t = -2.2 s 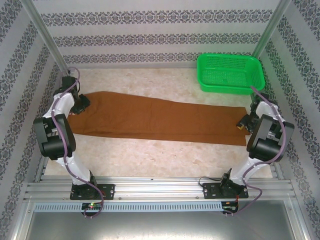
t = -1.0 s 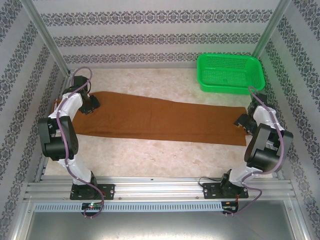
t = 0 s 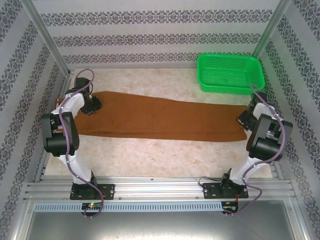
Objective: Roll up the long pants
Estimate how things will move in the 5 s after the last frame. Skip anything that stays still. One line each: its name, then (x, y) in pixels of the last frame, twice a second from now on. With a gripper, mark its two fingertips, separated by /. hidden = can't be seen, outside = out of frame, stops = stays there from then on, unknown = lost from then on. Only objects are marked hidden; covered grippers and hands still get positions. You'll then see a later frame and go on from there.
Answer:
brown long pants: (147, 118) (150, 115) (147, 119) (146, 119) (146, 119) (146, 119) (146, 119) (147, 121) (148, 124) stops
robot's left gripper: (95, 111)/(99, 108) (93, 111)/(98, 108) (103, 124)/(110, 120) (108, 131)/(116, 128) (110, 135)/(117, 132) (111, 129)/(111, 129) (107, 121)/(107, 121) (107, 124)/(107, 124) (105, 123)/(105, 123) (99, 126)/(106, 123) (102, 120)/(107, 118)
robot's right gripper: (244, 127)/(244, 127) (251, 114)/(251, 114) (245, 125)/(245, 126) (243, 128)/(243, 128) (242, 128)/(242, 128) (242, 128)/(242, 128) (245, 125)/(245, 126) (244, 130)/(244, 130) (250, 129)/(251, 129) (245, 134)/(253, 141) (232, 131)/(232, 131)

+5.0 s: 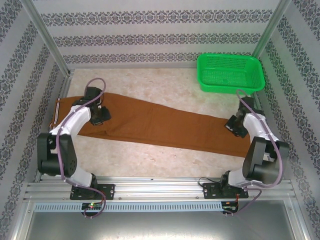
brown long pants: (147, 125) (148, 124) (148, 122) (148, 118) (148, 118) (148, 118) (152, 119) (143, 118) (133, 117) (124, 116) (124, 116)
robot's left gripper: (102, 120)/(107, 118) (93, 131)/(98, 127) (92, 126)/(97, 122) (95, 118)/(101, 114) (102, 112)/(108, 108) (102, 111)/(108, 108) (104, 112)/(110, 110) (107, 116)/(113, 113) (112, 112)/(119, 108) (132, 107)/(139, 105) (129, 109)/(136, 107)
robot's right gripper: (232, 131)/(233, 131) (222, 134)/(222, 135) (223, 126)/(223, 126) (238, 116)/(240, 118) (242, 126)/(256, 138) (242, 130)/(249, 137) (253, 125)/(254, 126) (176, 101)/(177, 101) (141, 111)/(157, 111) (167, 108)/(183, 113) (165, 112)/(180, 116)

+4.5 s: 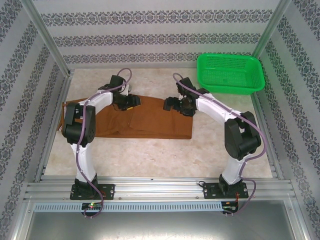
brown long pants: (124, 116) (124, 116) (127, 116) (131, 117) (131, 117) (126, 116) (119, 115) (118, 115) (118, 115) (118, 116) (129, 112)
robot's left gripper: (132, 107)/(139, 105) (129, 109)/(136, 108) (135, 110)/(140, 110) (140, 111)/(146, 110) (147, 111)/(147, 111) (128, 99)/(128, 99) (85, 104)/(85, 104) (69, 101)/(73, 99) (83, 110)/(88, 107) (92, 119)/(96, 117) (96, 109)/(98, 108)
robot's right gripper: (167, 108)/(183, 113) (165, 112)/(180, 116) (164, 112)/(179, 116) (164, 112)/(178, 117) (163, 114)/(178, 118) (177, 101)/(191, 108) (173, 105)/(187, 111) (166, 103)/(179, 109) (157, 105)/(171, 110) (156, 108)/(170, 111) (173, 116)/(173, 116)

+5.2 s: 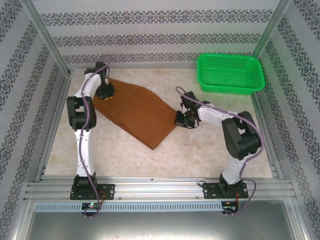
brown long pants: (136, 109) (137, 111) (137, 111) (137, 111) (139, 111) (150, 113) (151, 114) (153, 114) stops
robot's left gripper: (107, 99)/(110, 98) (131, 86)/(135, 84) (125, 65)/(143, 65) (123, 94)/(123, 94) (129, 103)/(129, 103) (144, 107)/(145, 107) (145, 107)/(145, 107) (145, 107)/(145, 107) (134, 110)/(145, 112) (139, 131)/(153, 142) (139, 142)/(148, 157)
robot's right gripper: (177, 125)/(177, 125) (146, 152)/(154, 150) (161, 120)/(179, 120) (159, 124)/(159, 124) (150, 124)/(150, 124) (167, 131)/(168, 131) (164, 121)/(165, 121) (165, 136)/(166, 136) (175, 133)/(183, 132) (185, 123)/(199, 124) (183, 124)/(197, 127)

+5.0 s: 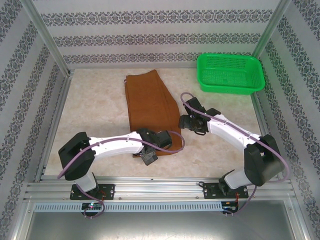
brown long pants: (154, 116) (154, 116) (154, 115) (156, 114) (157, 113) (157, 113) (158, 112) (159, 110) (157, 106) (157, 104) (157, 104)
robot's left gripper: (139, 142)/(148, 157) (139, 146)/(146, 159) (140, 148)/(146, 157) (155, 145)/(157, 148) (152, 142)/(158, 149) (153, 144)/(159, 152) (157, 148)/(157, 148) (165, 140)/(165, 141) (156, 134)/(156, 134) (153, 130)/(156, 132) (150, 131)/(153, 134)
robot's right gripper: (183, 124)/(197, 127) (185, 125)/(198, 128) (183, 125)/(196, 128) (188, 123)/(201, 127) (192, 120)/(204, 124) (190, 122)/(202, 127) (189, 123)/(201, 128) (190, 122)/(202, 127) (190, 121)/(190, 121) (174, 122)/(174, 122) (173, 120)/(174, 120)

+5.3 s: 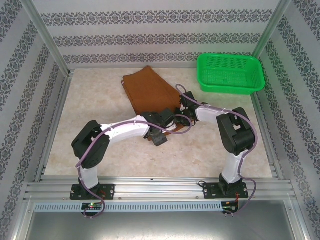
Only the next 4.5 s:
robot's left gripper: (154, 128)/(160, 140) (155, 125)/(160, 137) (154, 120)/(159, 133) (154, 109)/(164, 124) (154, 123)/(154, 123) (150, 126)/(151, 128) (160, 132)/(163, 140) (158, 132)/(161, 139) (158, 129)/(160, 136) (156, 122)/(160, 137)

